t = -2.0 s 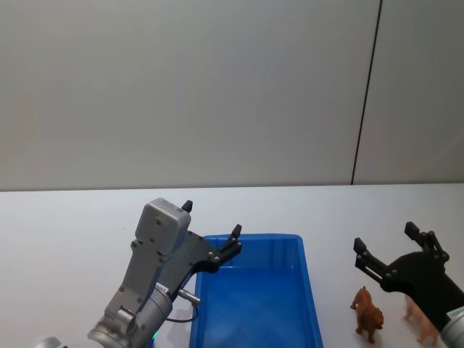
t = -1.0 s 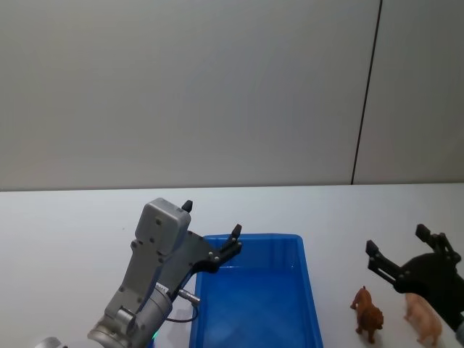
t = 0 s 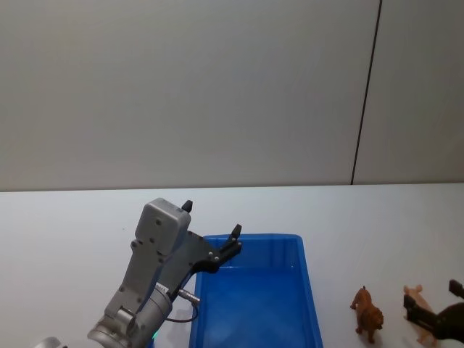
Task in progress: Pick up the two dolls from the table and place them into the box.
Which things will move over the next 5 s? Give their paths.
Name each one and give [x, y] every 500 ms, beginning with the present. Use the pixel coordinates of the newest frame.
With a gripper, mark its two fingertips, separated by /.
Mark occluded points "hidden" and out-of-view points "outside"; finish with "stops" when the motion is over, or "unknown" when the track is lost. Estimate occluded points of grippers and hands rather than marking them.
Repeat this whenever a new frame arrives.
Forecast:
pink toy pig: [423, 315] [423, 315] [420, 313] [413, 286] [380, 249] [303, 278] [236, 316] [243, 320] stops
robot's right gripper: [407, 300]/[450, 285] [405, 322]/[442, 311] [411, 326]/[429, 321] [408, 302]/[424, 297] [374, 263]/[389, 255] [316, 253]/[329, 243] [272, 269]/[296, 248] [295, 269]/[329, 244] [332, 280]/[369, 257] [346, 310]/[383, 290] [352, 326]/[381, 312]

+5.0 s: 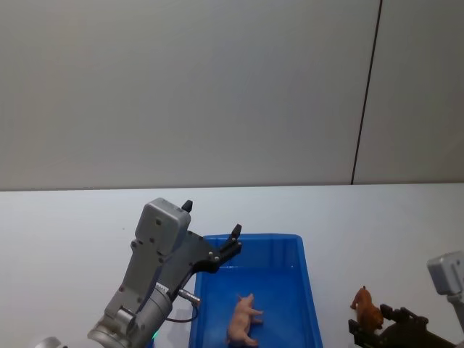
pink toy pig: [243, 320] [243, 320] [243, 320] [243, 320] [238, 317] [235, 315] stops
brown toy lion: [368, 314] [368, 304] [346, 274] [295, 293] [265, 325] [260, 337] stops
robot's left gripper: [188, 202]/[235, 225] [188, 202]/[235, 225] [188, 202]/[235, 225] [188, 202]/[235, 225] [188, 202]/[235, 225] [188, 202]/[235, 225] [183, 205]/[230, 227] [144, 235]/[193, 253] [119, 288]/[168, 301] [119, 314]/[166, 327] [128, 324]/[157, 332]
robot's right gripper: [352, 326]/[381, 312] [362, 318]/[378, 310] [344, 288]/[360, 278] [292, 270]/[307, 257] [264, 280]/[295, 254] [294, 278]/[327, 250] [318, 275]/[352, 248] [326, 274]/[360, 247] stops

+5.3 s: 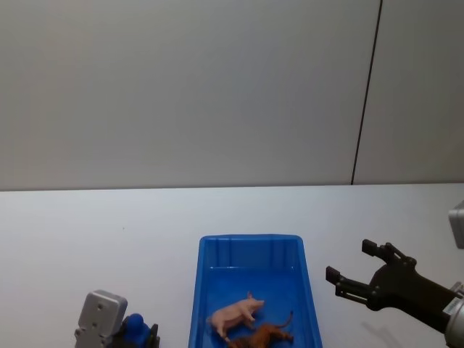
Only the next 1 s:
blue toy figure: [136, 331] [178, 315] [220, 300]
robot's left gripper: [129, 320]/[151, 326] [150, 272]/[168, 279] [201, 234]/[226, 247]

